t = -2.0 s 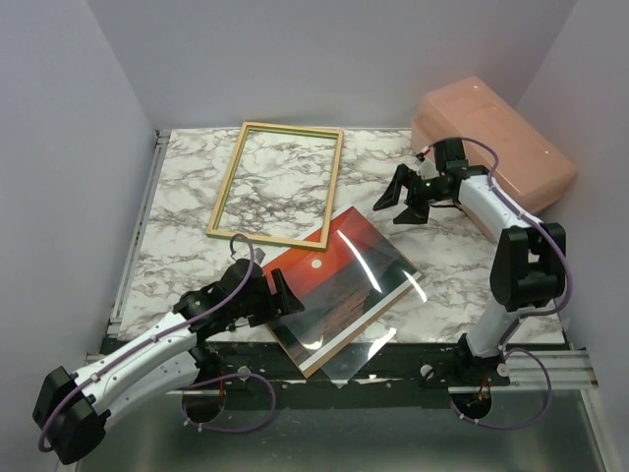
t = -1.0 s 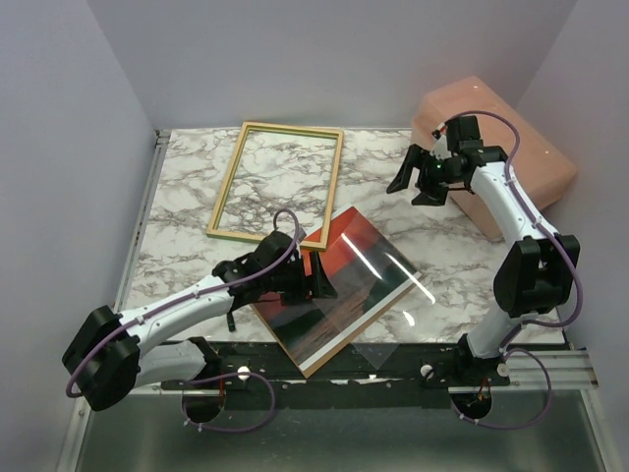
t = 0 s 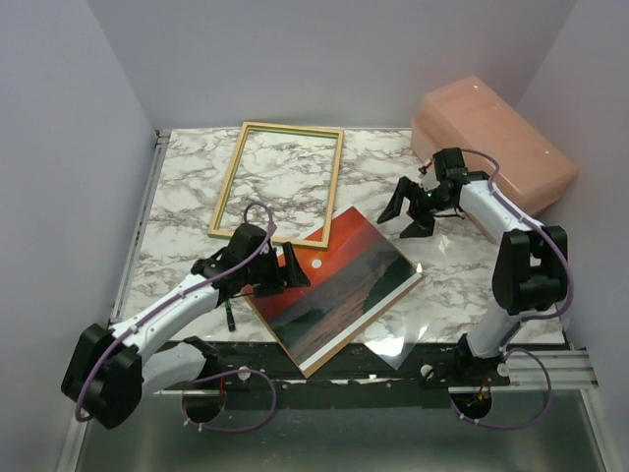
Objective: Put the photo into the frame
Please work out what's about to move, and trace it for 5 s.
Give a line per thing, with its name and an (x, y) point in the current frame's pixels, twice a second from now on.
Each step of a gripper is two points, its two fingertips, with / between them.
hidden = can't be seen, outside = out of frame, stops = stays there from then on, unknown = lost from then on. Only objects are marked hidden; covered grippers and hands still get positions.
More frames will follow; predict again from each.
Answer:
clear plastic sheet: (397, 281) (397, 281) (397, 281) (391, 279) (380, 275) (373, 269) stops
robot's left gripper: (284, 289)/(309, 282) (299, 275)/(323, 270) (308, 269)/(332, 264) (311, 269)/(336, 263) (320, 271)/(345, 266) (315, 261)/(341, 257) (308, 267)/(332, 264) (326, 279)/(347, 277) (334, 274)/(355, 272) (339, 274)/(361, 272) (339, 275)/(361, 273)
robot's right gripper: (380, 221)/(401, 236) (404, 266)/(430, 284) (430, 280)/(454, 303) (422, 282)/(443, 308) (408, 268)/(425, 294) (402, 261)/(418, 285) (399, 278)/(412, 302) (389, 294)/(397, 314) (381, 297)/(390, 314) (378, 298)/(389, 316) (381, 287)/(390, 301)

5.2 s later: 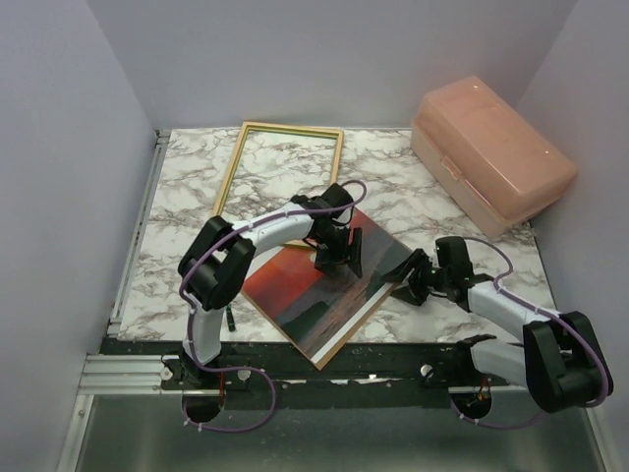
clear plastic sheet: (371, 267) (371, 265) (371, 265) (371, 265) (371, 265) (373, 266) (375, 267) (375, 267) (377, 265) (377, 264) (385, 261)
robot's left gripper: (339, 278)/(361, 276) (311, 279)/(337, 273) (261, 264)/(293, 255) (242, 268)/(275, 261) (246, 268)/(279, 264) (269, 285)/(302, 283) (284, 312)/(316, 303) (292, 322)/(323, 308) (292, 321)/(323, 309) (292, 321)/(324, 310) (294, 311)/(324, 302)
robot's right gripper: (383, 277)/(392, 292) (406, 246)/(415, 261) (403, 272)/(414, 288) (398, 281)/(408, 297) (398, 282)/(407, 299) (398, 284)/(409, 300) (403, 280)/(415, 296) (397, 282)/(405, 299) (397, 269)/(403, 284) (398, 268)/(399, 274) (404, 264)/(404, 264)

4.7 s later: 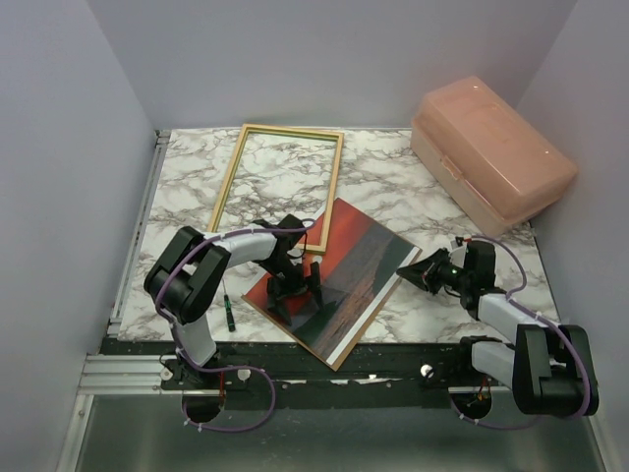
sunset photo: (333, 279) (333, 279) (333, 279) (333, 279) (333, 279) (333, 279) (333, 279) (333, 279) (333, 279) (342, 271) (344, 268)
brown backing board: (334, 281) (334, 281) (334, 281) (334, 281) (334, 281) (334, 281) (334, 281) (334, 281) (334, 281) (343, 273) (345, 270)
clear plastic sheet: (377, 264) (388, 259) (401, 250) (405, 222) (393, 205) (372, 205) (351, 225) (332, 275) (328, 285) (328, 271) (333, 264)
robot's left gripper: (292, 321)/(324, 310) (293, 303)/(323, 296) (291, 294)/(310, 291) (285, 287)/(302, 285) (260, 256)/(291, 249) (244, 251)/(275, 243) (246, 259)/(276, 250) (251, 284)/(281, 271) (254, 300)/(282, 287) (266, 295)/(292, 282) (269, 292)/(293, 280)
robot's right gripper: (399, 270)/(399, 271) (414, 256)/(414, 256) (432, 254)/(432, 254) (435, 220)/(435, 220) (422, 192)/(422, 192) (406, 158)/(406, 158) (388, 230)/(388, 230) (384, 271)/(396, 285) (375, 250)/(385, 261) (358, 262)/(363, 269) (360, 254)/(362, 256)

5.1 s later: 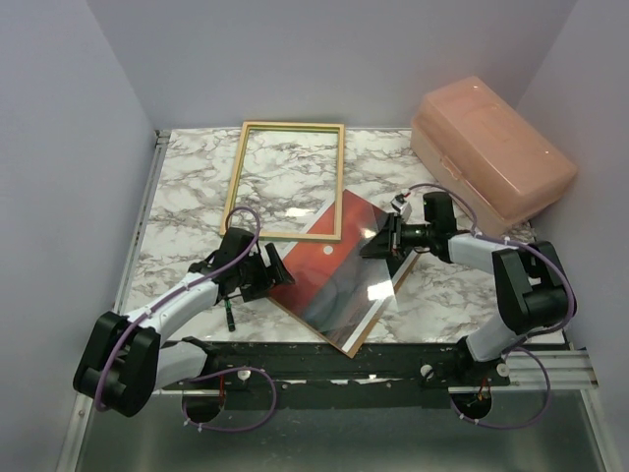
wooden picture frame: (287, 180) (287, 180) (287, 180) (287, 180) (287, 180) (286, 181) (293, 185) (321, 215) (335, 243) stops
clear plastic sheet: (334, 264) (340, 258) (386, 214) (432, 191) (460, 192) (460, 195) (454, 197) (461, 196) (465, 199) (457, 204) (432, 217)
robot's left gripper: (269, 292)/(293, 280) (260, 295)/(286, 284) (261, 249)/(292, 242) (294, 221)/(326, 220) (316, 225)/(344, 227) (332, 235)/(339, 235) (336, 242)/(338, 242) (367, 284)/(369, 284) (361, 306)/(394, 311) (310, 282)/(341, 280) (249, 271)/(280, 263)
robot's right gripper: (360, 252)/(362, 254) (366, 246)/(366, 246) (396, 199)/(396, 199) (437, 197)/(438, 197) (458, 200)/(458, 200) (458, 206)/(458, 207) (453, 209)/(453, 209) (462, 205)/(462, 206) (468, 213)/(469, 213) (455, 220)/(456, 220) (436, 232)/(436, 232)

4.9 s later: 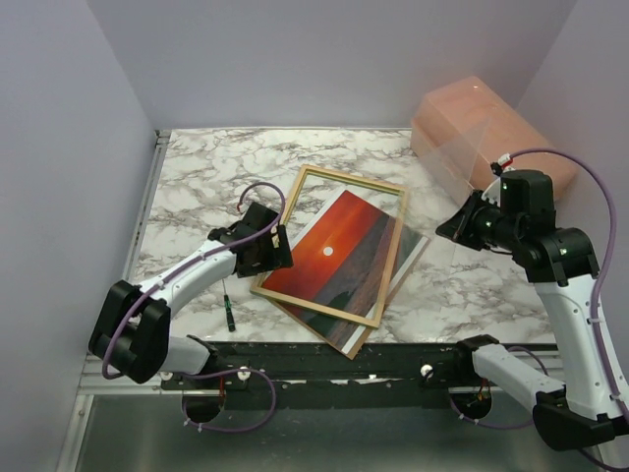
wooden picture frame: (335, 243) (335, 243) (338, 244) (341, 251) (344, 256) (346, 255) (349, 253) (352, 255) (354, 257) (351, 255) (360, 244)
sunset photo: (344, 267) (344, 267) (345, 267) (345, 272) (345, 275) (346, 275) (349, 274) (348, 277) (347, 279) (343, 283) (343, 283)
clear plastic sheet: (434, 216) (423, 222) (417, 224) (406, 225) (397, 221) (399, 211) stops
robot's left gripper: (258, 272)/(289, 264) (257, 272)/(267, 269) (266, 279)/(268, 279) (277, 301)/(279, 301) (272, 308)/(300, 305) (284, 301)/(292, 300) (289, 294)/(292, 293) (285, 293)/(287, 292) (288, 294)/(291, 294) (287, 293)/(290, 293) (294, 281)/(296, 281)
robot's right gripper: (440, 229)/(440, 230) (430, 234)/(430, 234) (427, 231)/(427, 231) (418, 234)/(418, 234) (409, 228)/(409, 228) (410, 214)/(410, 214) (412, 211)/(413, 211) (411, 214)/(411, 214) stops

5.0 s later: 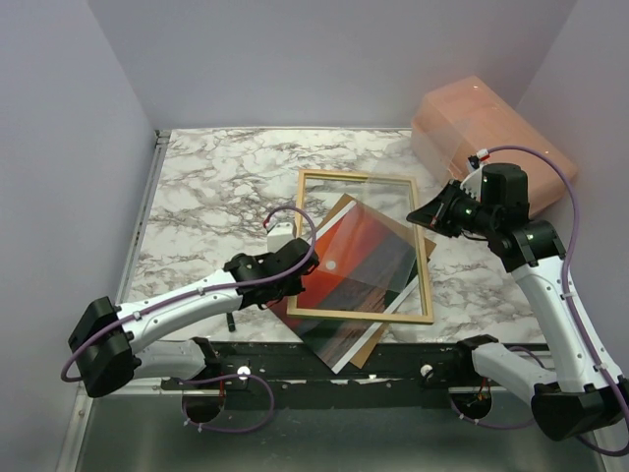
wooden picture frame: (360, 244) (368, 263) stops
clear plastic sheet: (399, 210) (399, 209) (395, 210) (377, 228) (372, 233) (370, 239) (366, 252) (366, 257) (363, 257) stops
robot's left gripper: (294, 282)/(296, 282) (303, 301)/(306, 301) (290, 308)/(316, 305) (291, 307)/(301, 304) (294, 305)/(300, 303) (297, 304)/(300, 303) stops
robot's right gripper: (410, 216)/(411, 216) (411, 214)/(411, 214) (409, 211)/(409, 211) (393, 225)/(393, 225) (390, 228)/(390, 228) (388, 235)/(389, 235) (386, 246)/(386, 246) (386, 249)/(386, 249) (384, 249)/(384, 249) (378, 243)/(379, 243) (381, 245)/(381, 245)

